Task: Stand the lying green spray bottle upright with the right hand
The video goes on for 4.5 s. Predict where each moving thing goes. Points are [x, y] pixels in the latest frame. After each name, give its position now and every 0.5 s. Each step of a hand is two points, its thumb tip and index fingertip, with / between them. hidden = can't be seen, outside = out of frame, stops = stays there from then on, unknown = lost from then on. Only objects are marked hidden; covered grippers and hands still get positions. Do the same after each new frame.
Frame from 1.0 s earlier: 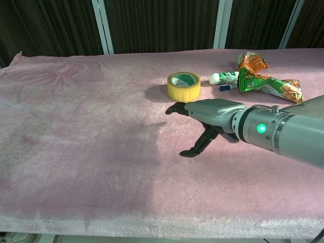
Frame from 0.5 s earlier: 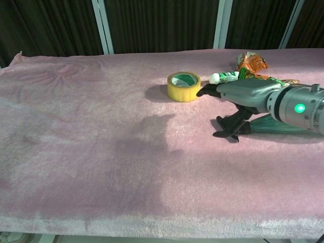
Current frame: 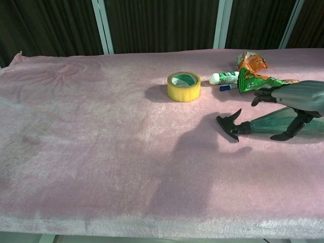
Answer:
green spray bottle: [297, 121] [297, 121] [287, 114] [249, 89] [233, 84] [243, 90] [247, 90] [247, 89] [243, 90] [243, 90]
right robot hand: [271, 138]/[253, 105] [265, 139]/[261, 121] [249, 112]/[256, 98] [221, 58]/[224, 34] [223, 49]/[226, 21] [235, 60]/[237, 30] [246, 64]/[243, 33] [267, 89]/[267, 35] [303, 109]/[297, 46] outside

